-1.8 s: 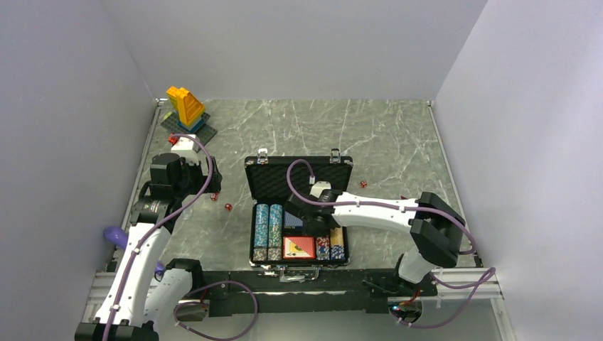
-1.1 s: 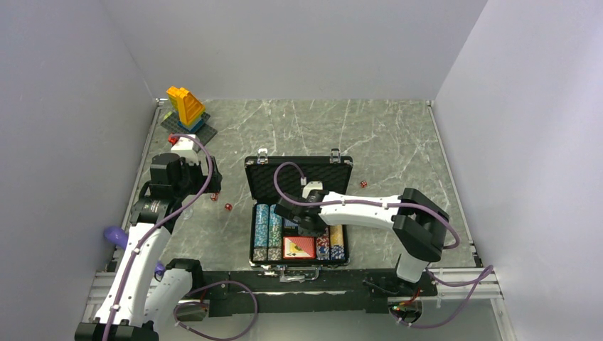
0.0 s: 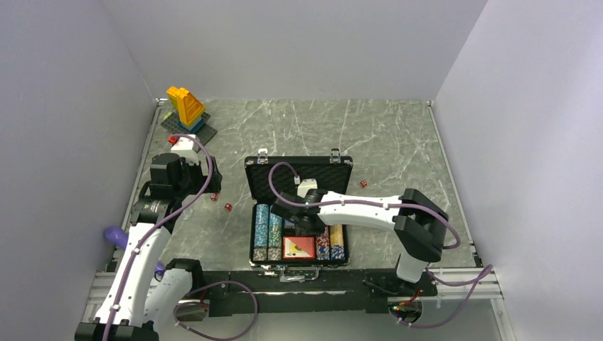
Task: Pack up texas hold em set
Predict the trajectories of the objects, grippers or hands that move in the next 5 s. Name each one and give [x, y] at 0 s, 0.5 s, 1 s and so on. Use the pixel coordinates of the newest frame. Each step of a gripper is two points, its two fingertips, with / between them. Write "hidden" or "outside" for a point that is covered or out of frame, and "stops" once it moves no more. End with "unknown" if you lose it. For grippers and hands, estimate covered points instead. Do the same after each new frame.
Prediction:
right gripper: [301, 231]/[310, 234] [298, 200]/[306, 207] [351, 192]/[360, 197] [370, 184]/[382, 186] [364, 178]/[375, 178] [361, 182]/[371, 180] [360, 184]/[369, 182] [361, 186]/[368, 184] [365, 185]/[372, 185] [372, 184]/[378, 185] [351, 210]/[356, 213]

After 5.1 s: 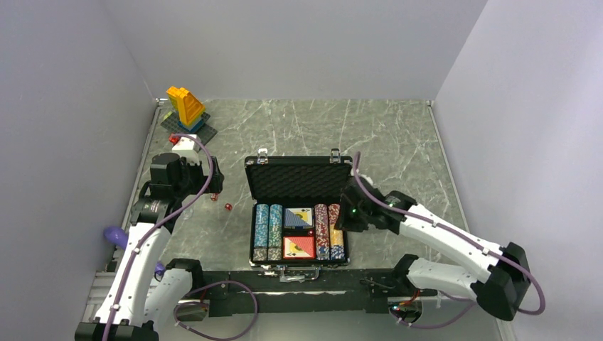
right gripper: [336, 226]/[342, 230] [307, 233]/[313, 235] [302, 230]/[307, 234] [301, 231]/[306, 234] [300, 231]/[306, 234] [299, 232]/[305, 235] [298, 232]/[304, 235] stops

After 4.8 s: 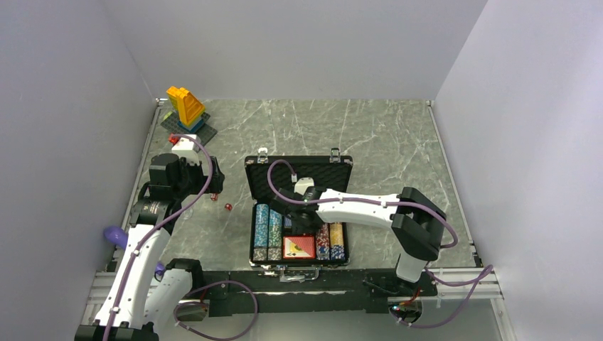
right gripper: [295, 230]/[304, 233] [294, 231]/[303, 234] [293, 231]/[302, 234] [287, 233]/[293, 236] [286, 234]/[293, 237] [285, 234]/[291, 237] [286, 232]/[293, 236] [286, 232]/[293, 235] [286, 235]/[293, 239] [287, 237]/[294, 241] [289, 224]/[296, 228]

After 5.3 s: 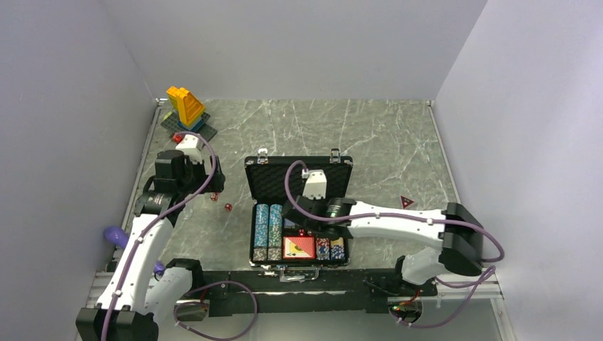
left gripper: [221, 191]/[206, 192] [221, 190]/[206, 192] [219, 194]/[205, 196] [217, 196]/[206, 197] [215, 195]/[209, 197] [212, 192]/[206, 195] [218, 204]/[211, 207] [223, 211]/[217, 215] [226, 214]/[220, 217] [235, 214]/[229, 218] [242, 215]/[235, 219]
right gripper: [290, 217]/[297, 221] [308, 210]/[314, 215] [315, 209]/[321, 214] [315, 209]/[320, 214] [315, 209]/[320, 214] [315, 209]/[320, 214] [305, 216]/[310, 220] [294, 229]/[299, 234] [289, 236]/[294, 240] stops

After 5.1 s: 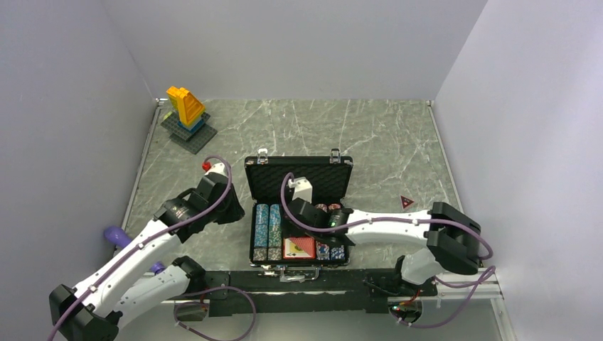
left gripper: [243, 215]/[236, 219] [265, 223]/[258, 226] [284, 226]/[277, 228] [298, 228]/[291, 231] [302, 229]/[294, 232] [300, 230]/[290, 232] [278, 227]/[265, 229] [245, 215]/[232, 217] [228, 204]/[214, 207] [224, 202]/[209, 203] [222, 202]/[208, 203]
right gripper: [287, 232]/[293, 235] [310, 221]/[315, 225] [316, 220]/[322, 225] [320, 220]/[326, 225] [320, 220]/[326, 225] [320, 220]/[326, 225] [312, 224]/[318, 229] [292, 232]/[297, 236] [278, 234]/[284, 238] [273, 233]/[279, 237] [273, 232]/[278, 236]

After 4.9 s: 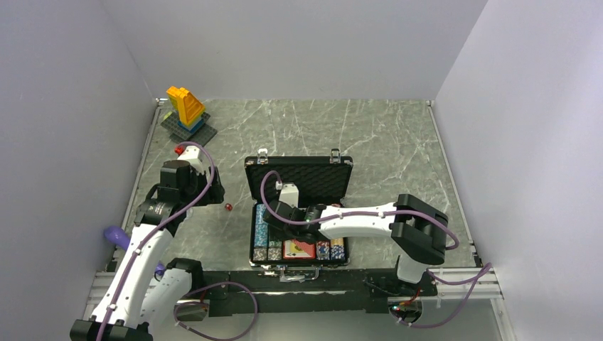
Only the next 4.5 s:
right gripper: [272, 232]/[278, 235] [277, 234]/[282, 238] [282, 235]/[288, 239] [283, 233]/[288, 237] [282, 232]/[288, 236] [282, 231]/[287, 235] [290, 231]/[296, 235] [296, 232]/[302, 236] [300, 228]/[305, 232] [303, 222]/[309, 227]

